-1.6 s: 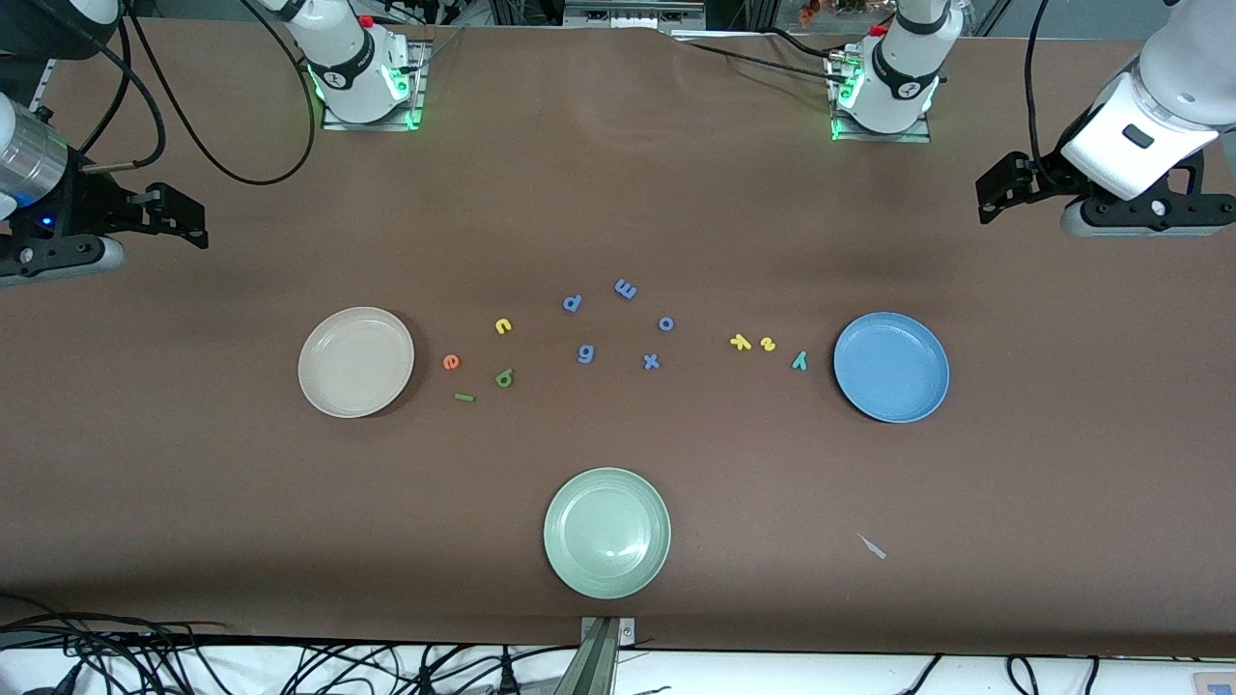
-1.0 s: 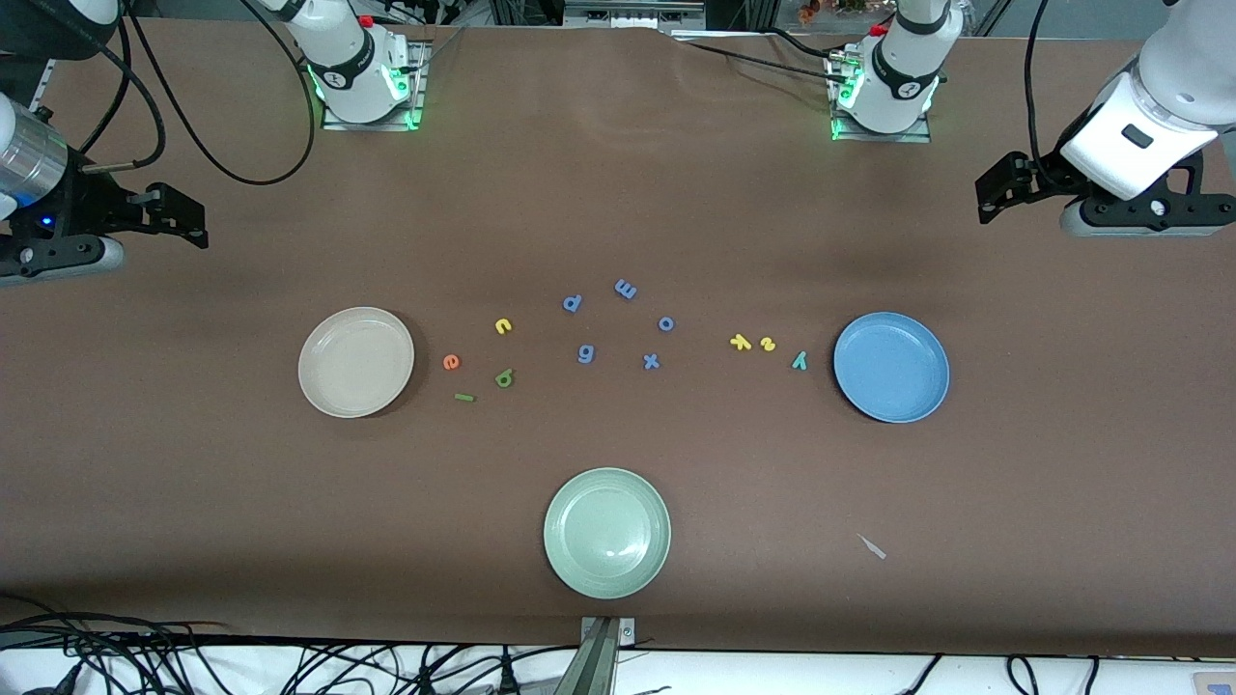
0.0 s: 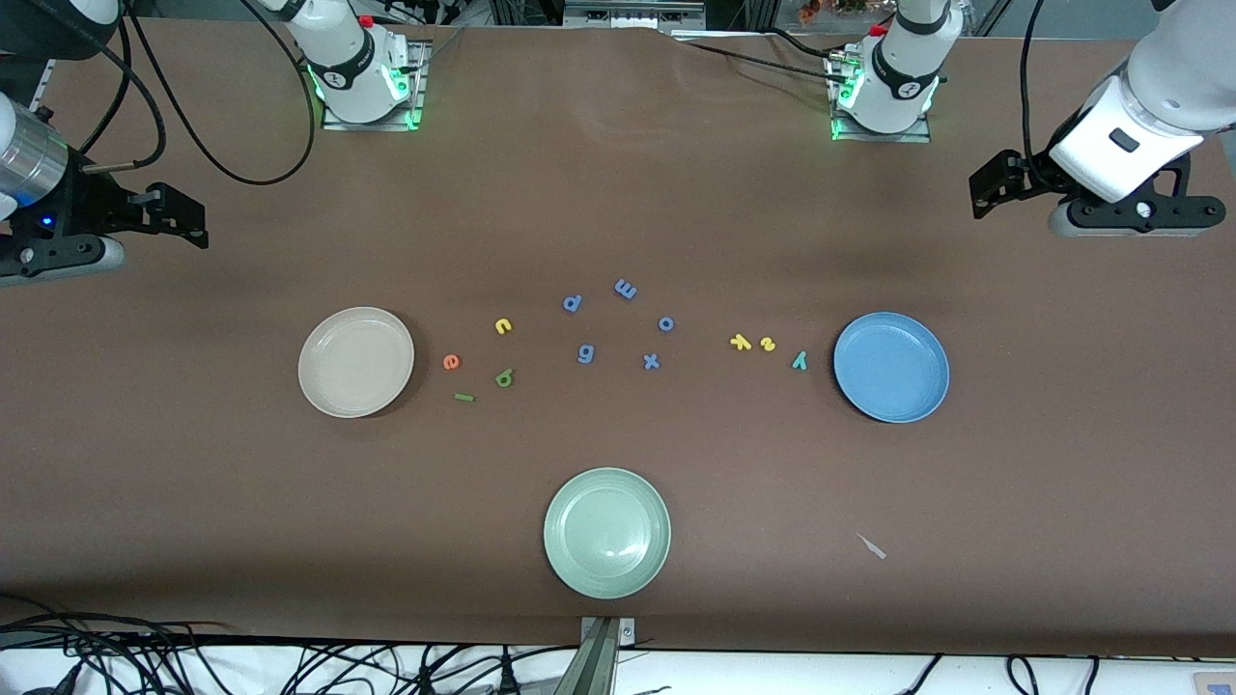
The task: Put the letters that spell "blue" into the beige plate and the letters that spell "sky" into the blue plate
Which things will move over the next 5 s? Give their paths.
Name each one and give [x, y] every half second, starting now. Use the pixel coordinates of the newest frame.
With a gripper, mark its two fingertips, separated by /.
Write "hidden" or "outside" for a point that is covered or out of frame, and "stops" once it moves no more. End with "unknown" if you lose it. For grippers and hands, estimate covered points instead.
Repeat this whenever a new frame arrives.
robot's left gripper: [978, 210]/[1057, 210] [944, 198]/[1022, 202] [954, 196]/[1035, 201] [976, 201]/[1058, 202] [983, 202]/[1065, 203] [954, 197]/[1036, 202] [978, 203]/[1060, 204] [983, 210]/[1064, 211] [914, 235]/[988, 244] [829, 282]/[892, 296] [791, 313]/[849, 326]
robot's right gripper: [125, 253]/[202, 242] [126, 255]/[204, 243] [125, 254]/[203, 243] [103, 222]/[182, 212] [91, 212]/[170, 204] [122, 213]/[195, 202] [146, 249]/[215, 240] [135, 258]/[205, 249] [151, 269]/[218, 260] [165, 287]/[231, 278] [147, 309]/[215, 301]

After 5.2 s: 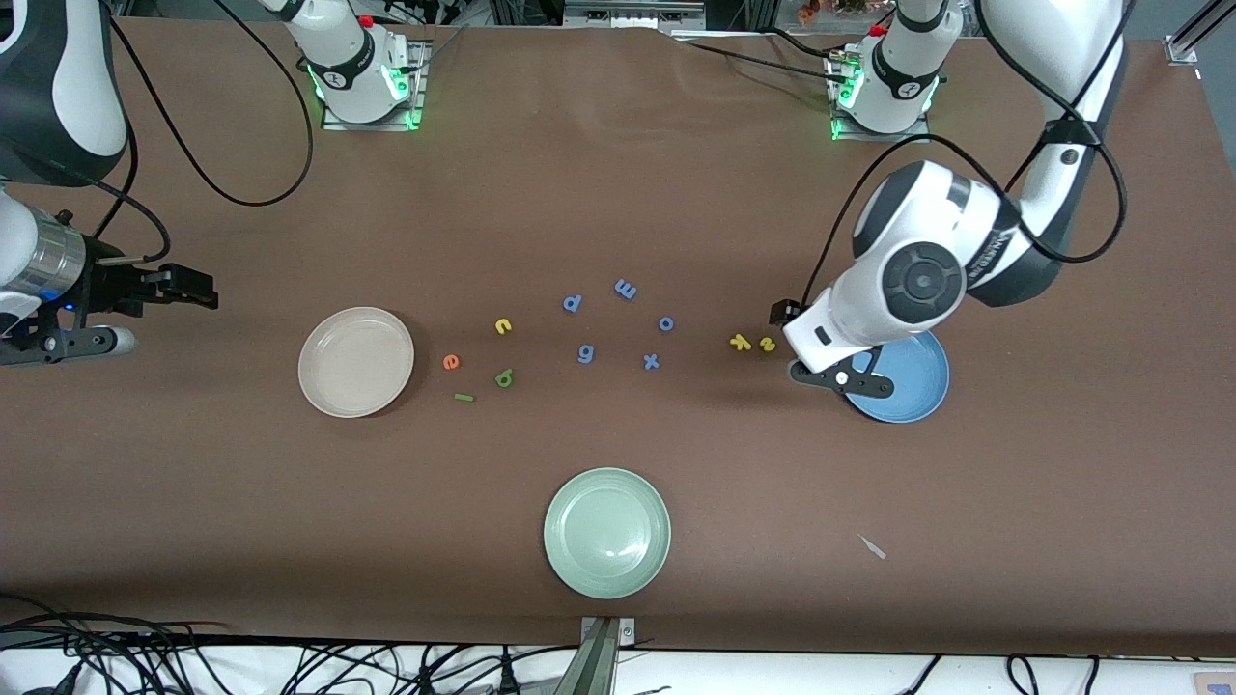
robot's left gripper: [786, 322]/[845, 334] [760, 334]/[817, 341] [749, 342]/[806, 347] [753, 352]/[803, 358] [769, 359]/[811, 369] [778, 359]/[814, 369] [786, 363]/[809, 370] [793, 363]/[807, 367] [823, 353]/[838, 358] [871, 357]/[885, 362] [852, 352]/[887, 365]
robot's right gripper: [145, 309]/[213, 302] [156, 304]/[224, 295] [259, 330]/[321, 322] [372, 341]/[427, 338] [410, 365]/[461, 357] [419, 367]/[468, 356] [429, 370]/[474, 359] [438, 364]/[469, 357] [446, 364]/[460, 360] [396, 353]/[412, 347] [350, 353]/[372, 344]

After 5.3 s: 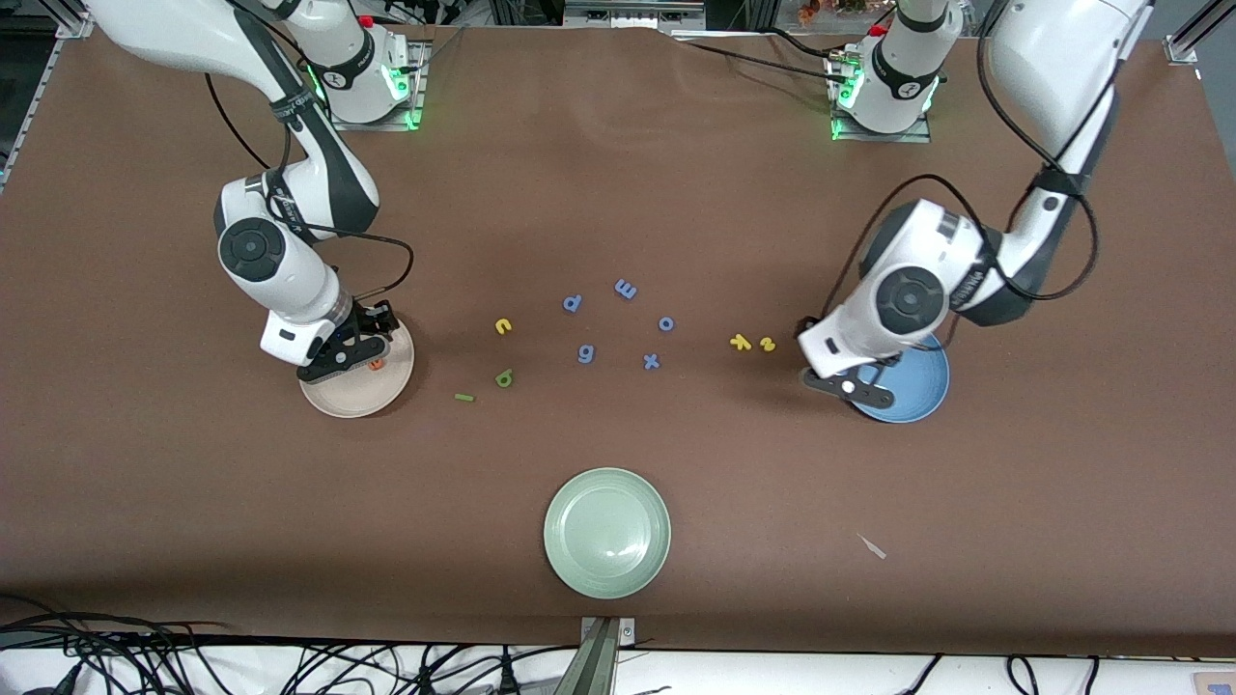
green letter l: [463, 398] hidden hidden hidden hidden hidden hidden hidden hidden [384, 378] [384, 378]
yellow letter k: [740, 342] hidden hidden hidden hidden hidden hidden hidden hidden hidden [881, 375]
robot's left gripper: [812, 341]/[865, 356] [726, 331]/[779, 325] [723, 357]/[762, 332] [725, 357]/[753, 334] [731, 349]/[746, 338] [733, 347]/[743, 340] [776, 334]/[788, 327] [854, 351]/[867, 347] [879, 370]/[894, 369] [830, 363]/[879, 360] [751, 350]/[797, 332]
robot's right gripper: [347, 353]/[387, 338] [417, 362]/[456, 349] [441, 402]/[479, 389] [438, 396]/[473, 396] [443, 392]/[478, 393] [453, 392]/[465, 392] [449, 385]/[454, 385] [372, 366]/[378, 365] [370, 354]/[412, 350] [446, 341]/[490, 338] [476, 361]/[518, 357]

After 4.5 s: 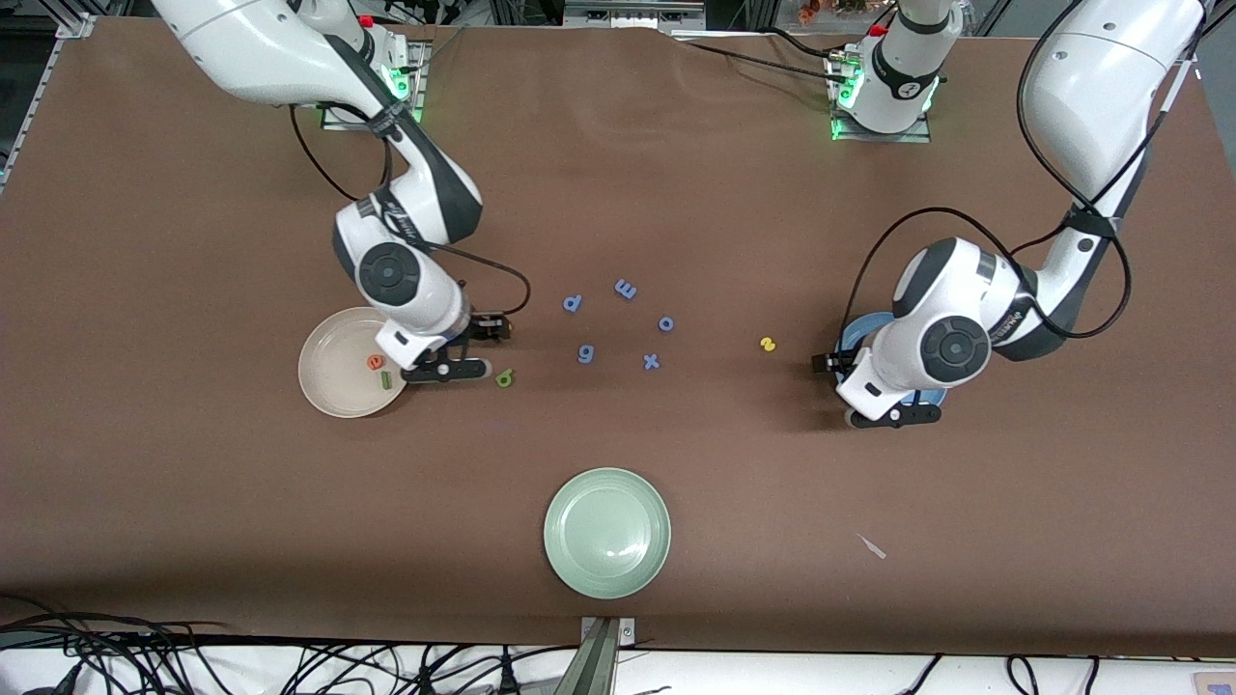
yellow letter s: [767, 344] hidden hidden hidden hidden hidden hidden hidden hidden [900, 359] [900, 359]
robot's left gripper: [826, 363]/[877, 359] [748, 349]/[794, 331] [754, 349]/[785, 333] [755, 350]/[782, 336] [763, 347]/[773, 341] [799, 345]/[811, 339] [860, 352]/[872, 348] [897, 355]/[910, 354] [886, 359]/[932, 358] [921, 338]/[991, 335] [983, 300]/[1063, 303]
robot's right gripper: [451, 341]/[494, 339] [476, 363]/[518, 359] [482, 371]/[523, 368] [488, 375]/[513, 373] [493, 378]/[497, 378] [469, 377]/[489, 375] [492, 390]/[530, 382] [495, 396]/[531, 383] [492, 403]/[527, 390] [497, 402]/[518, 394] [491, 402]/[505, 397]

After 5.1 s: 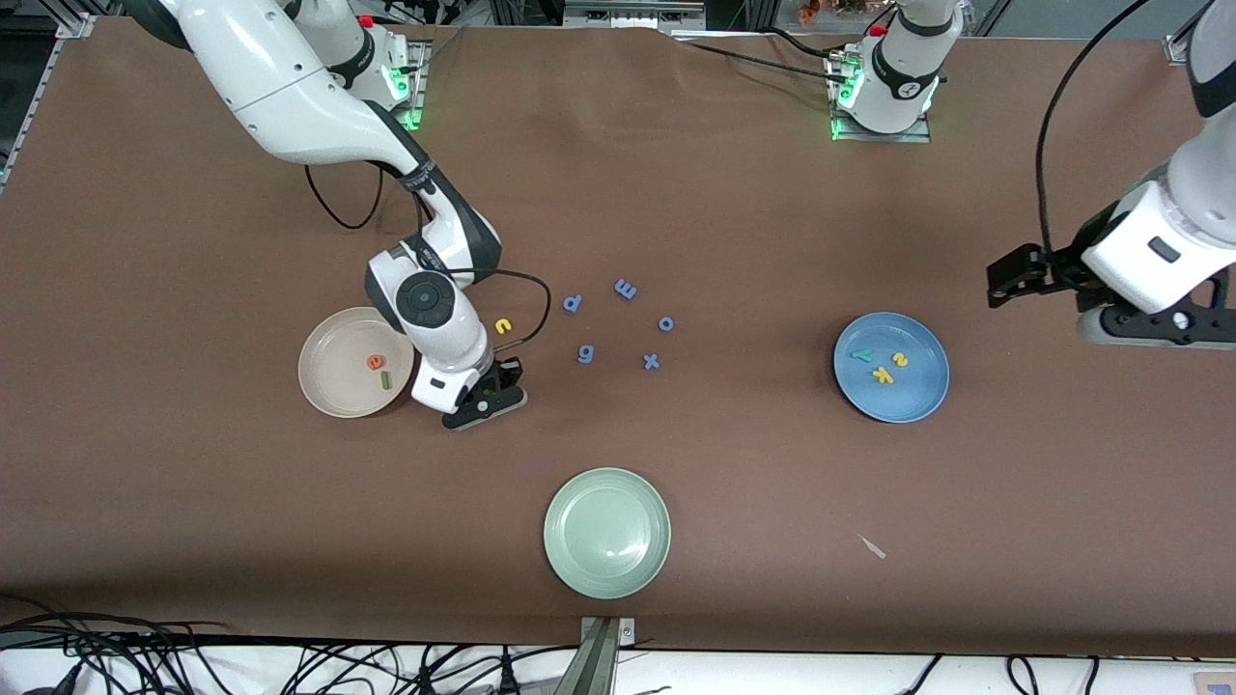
robot's left gripper: [994, 298]/[1075, 302] [1011, 288]/[1092, 290] [1026, 258]/[1109, 258] [1023, 258]/[1106, 258] [1023, 247]/[1104, 247] [1030, 240]/[1113, 240] [1045, 217]/[1131, 217] [1048, 224]/[1133, 223] [1035, 233]/[1119, 233] stops
robot's right gripper: [485, 402]/[499, 396] [380, 374]/[395, 367] [327, 355]/[361, 340] [404, 335]/[449, 324] [470, 325]/[514, 320] [480, 335]/[522, 325] [485, 330]/[526, 317] [492, 330]/[518, 321] [491, 333]/[504, 329] [415, 343]/[429, 337] [324, 335]/[352, 323]

